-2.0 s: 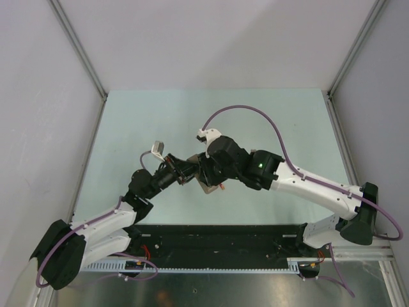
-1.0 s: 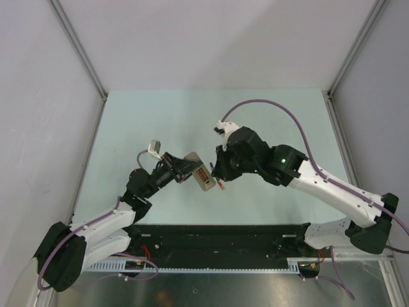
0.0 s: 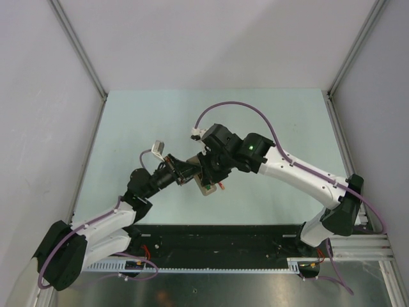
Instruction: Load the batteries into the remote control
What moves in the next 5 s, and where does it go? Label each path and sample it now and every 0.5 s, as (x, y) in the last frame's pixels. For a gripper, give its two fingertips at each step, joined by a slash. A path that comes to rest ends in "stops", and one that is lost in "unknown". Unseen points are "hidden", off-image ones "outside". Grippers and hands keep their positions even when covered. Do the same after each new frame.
beige remote control: (201, 176) (201, 177) (199, 176) (194, 175) (193, 178) stops
green battery: (208, 185) (206, 187) (213, 180) (233, 176) (231, 174) (230, 173) (230, 173) hidden hidden hidden hidden
robot's left gripper: (204, 166)/(204, 165) (203, 168)/(204, 166) (201, 166)/(201, 165) (196, 165)/(196, 164) (195, 168)/(195, 168) stops
robot's right gripper: (205, 183)/(205, 183) (204, 184)/(204, 184) (211, 175)/(211, 175) (234, 173)/(234, 173) (230, 171)/(230, 171) (226, 173)/(234, 169) (225, 166)/(235, 162) (227, 180)/(237, 176) (230, 177)/(237, 175) (229, 177)/(234, 175) (231, 176)/(231, 176)

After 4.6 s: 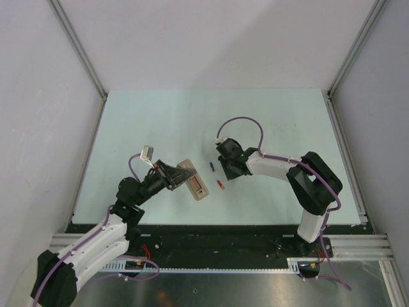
green battery: hidden hidden (212, 182) hidden hidden hidden hidden (197, 181) stops
robot's right gripper: (229, 176)/(233, 175) (233, 178)/(233, 178) (224, 178)/(224, 178) (213, 194)/(213, 194) (207, 188)/(207, 188) (203, 185)/(203, 185) (202, 185)/(202, 185) (202, 185)/(202, 185) (202, 184)/(202, 184) (201, 186)/(201, 186) (198, 189)/(198, 189)

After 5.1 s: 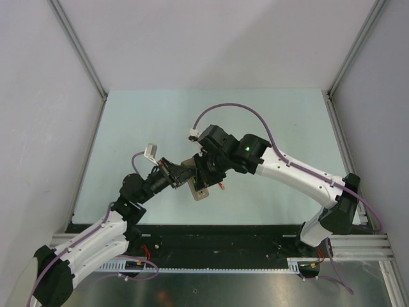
robot's right gripper: (197, 188)/(197, 188) (194, 188)/(194, 188) (192, 187)/(193, 187) (192, 187)/(194, 186) (194, 187)/(198, 186) (192, 187)/(197, 184) (192, 186)/(198, 183) (192, 185)/(198, 182) (190, 185)/(199, 181) (190, 183)/(200, 179) (190, 182)/(202, 177)

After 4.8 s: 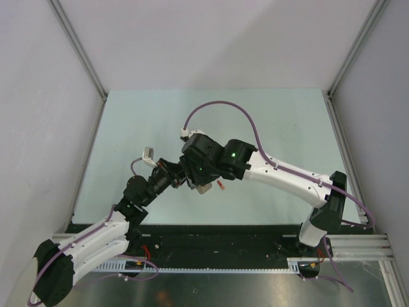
robot's right gripper: (190, 183)/(201, 178) (200, 174)/(212, 169) (213, 165)/(225, 163) (202, 173)/(212, 170) (200, 176)/(210, 173) (200, 178)/(210, 176) (197, 181)/(204, 179) (196, 185)/(201, 184) (195, 185)/(203, 183) (196, 179)/(206, 177) (202, 170)/(211, 168)

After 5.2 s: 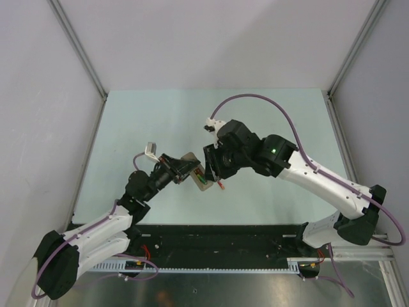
robot's right gripper: (205, 177)/(212, 174) (205, 182)/(215, 176) (203, 183)/(211, 178) (204, 183)/(208, 181) (204, 181)/(204, 181) (200, 179)/(200, 179) (203, 179)/(203, 179) (202, 181)/(202, 181) (203, 183)/(203, 183) (202, 184)/(202, 184) (200, 181)/(200, 181)

